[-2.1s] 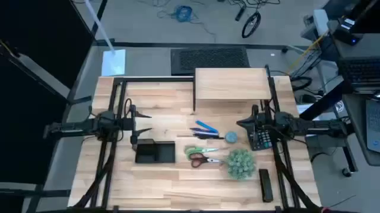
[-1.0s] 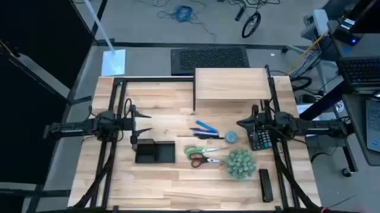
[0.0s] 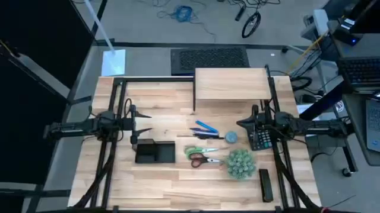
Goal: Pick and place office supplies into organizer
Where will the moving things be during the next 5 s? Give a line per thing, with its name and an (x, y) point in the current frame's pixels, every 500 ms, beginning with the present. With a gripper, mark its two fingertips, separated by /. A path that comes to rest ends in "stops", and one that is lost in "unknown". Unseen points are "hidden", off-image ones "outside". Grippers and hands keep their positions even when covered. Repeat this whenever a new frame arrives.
left gripper: (152, 117)/(152, 128) (152, 117)/(152, 128) (152, 117)/(152, 128) (152, 117)/(152, 128) (152, 117)/(152, 128) (151, 114)/(152, 124) (152, 113)/(153, 122) (159, 115)/(161, 125) (165, 127)/(166, 135) (165, 133)/(166, 140) (166, 139)/(166, 144)

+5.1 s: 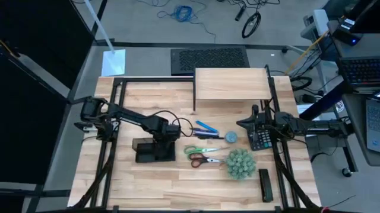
black mesh organizer: (154, 150) (157, 146) (160, 143) (162, 141) (167, 142) (171, 144) stops
left gripper: (166, 140)/(166, 145) (168, 137)/(168, 140) (170, 133)/(170, 136) (172, 131)/(173, 134) (178, 133)/(178, 137) (182, 133)/(181, 138) (179, 124)/(179, 132) (157, 115)/(157, 123) (149, 115)/(150, 123) stops
right gripper: (236, 122)/(236, 124) (236, 122)/(236, 124) (236, 122)/(236, 124) (236, 122)/(236, 124) (236, 122)/(236, 124) (236, 122)/(236, 124) (236, 122)/(236, 124) (233, 119)/(233, 122) (214, 120)/(213, 128) (193, 126)/(192, 137) (189, 134)/(188, 143)

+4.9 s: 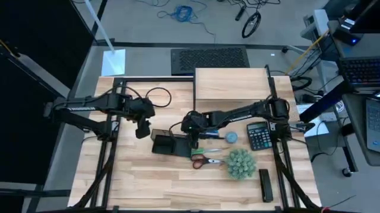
black mesh organizer: (171, 144) (176, 143) (179, 144) (184, 131) (193, 113) (202, 98) (212, 82) (215, 75) stops
left gripper: (150, 115)/(150, 124) (150, 115)/(150, 124) (150, 115)/(151, 124) (151, 114)/(152, 122) (153, 113)/(155, 121) (156, 111)/(157, 119) (158, 110)/(160, 118) (159, 110)/(161, 118) (160, 111)/(161, 119) (160, 111)/(161, 120) (172, 114)/(174, 120)
right gripper: (189, 133)/(188, 143) (190, 137)/(190, 142) (192, 135)/(191, 138) (198, 122)/(198, 125) (207, 105)/(207, 108) (216, 90)/(216, 93) (225, 75)/(225, 78) (228, 69)/(228, 72) (227, 68)/(227, 72) (229, 65)/(229, 71) (240, 62)/(239, 72)

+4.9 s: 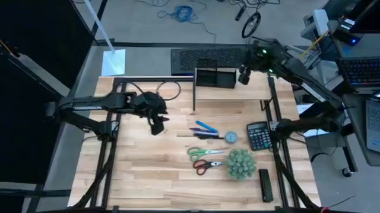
left gripper: (167, 112)/(169, 120) (192, 119)/(194, 123) (195, 111)/(196, 114) (195, 109)/(195, 111) (195, 107)/(195, 109) (195, 108)/(195, 110) (192, 110)/(192, 112) (185, 113)/(185, 116) (183, 115)/(182, 117) stops
right gripper: (239, 59)/(239, 69) (242, 75)/(240, 83) (243, 76)/(240, 85) (242, 79)/(240, 87) (241, 81)/(239, 89) (237, 89)/(235, 97) (226, 101)/(225, 109) (208, 119)/(207, 128) (204, 121)/(202, 130) (205, 123)/(203, 129) (205, 124)/(204, 127)

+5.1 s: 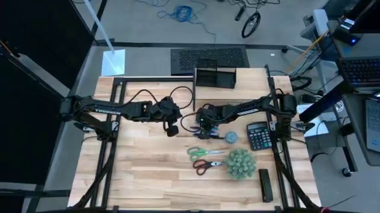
light blue pen: (207, 126) (208, 109) (207, 84) (208, 56) (204, 54) (201, 58) (202, 62) (207, 67) stops
right gripper: (205, 124)/(204, 127) (205, 106)/(205, 109) (205, 82)/(205, 84) (208, 51)/(207, 53) (205, 51)/(204, 53) (201, 55)/(201, 57) (200, 56)/(199, 59) (202, 56)/(197, 60) (209, 53)/(204, 59) (223, 58)/(218, 64) (233, 70)/(229, 77)

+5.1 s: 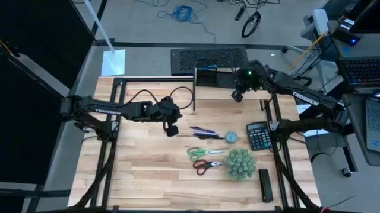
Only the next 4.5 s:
black pen: (211, 138) (211, 138) (211, 138) (211, 138) (211, 138) (211, 138) (211, 132) (210, 118) (210, 104) (206, 67)
right gripper: (235, 72)/(231, 80) (233, 75)/(230, 83) (232, 79)/(229, 86) (221, 101)/(219, 109) (207, 130)/(206, 138) (206, 133)/(206, 139) (206, 130)/(205, 134) (204, 115)/(204, 119) (203, 101)/(203, 103) (203, 62)/(202, 65)

